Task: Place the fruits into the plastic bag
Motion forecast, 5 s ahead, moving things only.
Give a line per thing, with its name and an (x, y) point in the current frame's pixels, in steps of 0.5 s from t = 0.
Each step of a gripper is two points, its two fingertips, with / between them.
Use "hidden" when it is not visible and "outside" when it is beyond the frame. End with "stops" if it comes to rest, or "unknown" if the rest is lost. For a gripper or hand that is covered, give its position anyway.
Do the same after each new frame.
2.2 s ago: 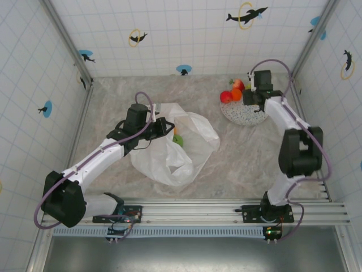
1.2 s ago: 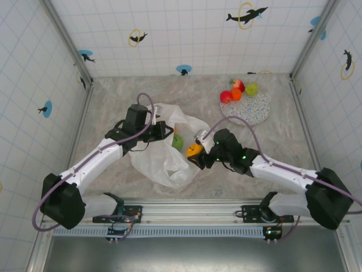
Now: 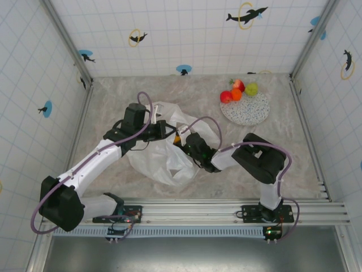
robot's right gripper: (167, 143)/(179, 135) (165, 146)/(178, 137) (168, 151)/(182, 140) (174, 159)/(185, 149) (171, 153)/(179, 147) (171, 151)/(182, 144) (183, 156)/(193, 147) (197, 150)/(207, 141) (219, 111)/(234, 107) (222, 101)/(237, 101) (220, 92)/(233, 92)

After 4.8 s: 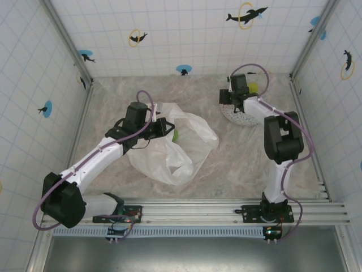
red apple: hidden (226, 97) (226, 97) (226, 98) (226, 99) hidden hidden (221, 120) (201, 146) (190, 147) (183, 138)
robot's right gripper: (221, 95)/(234, 95) (219, 89)/(232, 88) (218, 88)/(230, 88) (218, 92)/(229, 91) (218, 95)/(230, 94) (221, 101)/(231, 100) (225, 99)/(234, 98) (213, 116)/(222, 112) (195, 153)/(201, 145) (186, 154)/(193, 146) (178, 136)/(186, 131)

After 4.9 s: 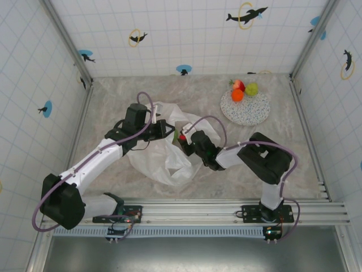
red apple: (183, 138) (180, 135) (181, 135) stops
robot's right gripper: (179, 139)/(187, 133) (175, 135)/(187, 128) (176, 139)/(191, 128) (186, 147)/(194, 139) (177, 139)/(185, 133) (184, 147)/(194, 138) (197, 142)/(206, 133) (228, 107)/(246, 106) (233, 97)/(251, 99) (230, 94)/(246, 95) (231, 95)/(245, 96)

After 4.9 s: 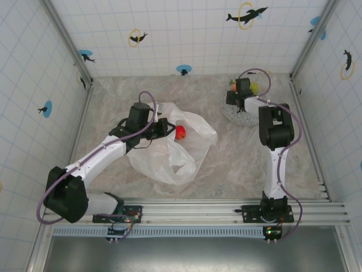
orange: hidden hidden hidden (238, 96) (215, 120) (200, 146) (194, 151) (185, 145) (179, 140) stops
robot's right gripper: (230, 96)/(245, 97) (232, 95)/(243, 96) (233, 96)/(243, 97) (232, 94)/(241, 94) (206, 121)/(214, 115) (192, 153)/(197, 145) (187, 155)/(193, 148) (180, 152)/(186, 145) (173, 143)/(182, 136) (173, 142)/(185, 133) (183, 150)/(195, 139)

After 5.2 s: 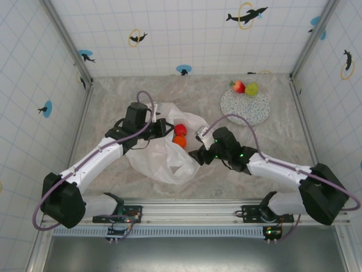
yellow-green pear: (251, 89) (251, 89) (251, 89) (251, 89) hidden (251, 89) hidden hidden (251, 89) (253, 92) (243, 103)
robot's right gripper: (189, 153)/(200, 141) (201, 136)/(214, 125) (216, 116)/(234, 113) (219, 112)/(238, 110) (225, 105)/(242, 105) (224, 93)/(241, 93) (240, 81)/(257, 83) (247, 83)/(261, 87) (247, 84)/(260, 88) (249, 85)/(258, 89) (252, 90)/(262, 94)

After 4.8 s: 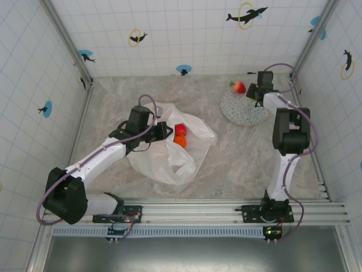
orange: (179, 142) (179, 142) (178, 140) (177, 138) (176, 135) stops
yellow-green pear: (255, 95) (227, 116) (209, 126) (194, 132) (179, 138) (178, 142) (181, 148) (183, 151) (183, 151) hidden hidden
robot's right gripper: (251, 90)/(260, 93) (227, 109)/(237, 108) (191, 155)/(198, 147) (184, 158)/(191, 151) (173, 142)/(180, 136) (169, 142)/(181, 135) (176, 144)/(188, 136) (188, 142)/(199, 133) (208, 113)/(220, 107) (225, 102)/(243, 99) (237, 97)/(254, 95)

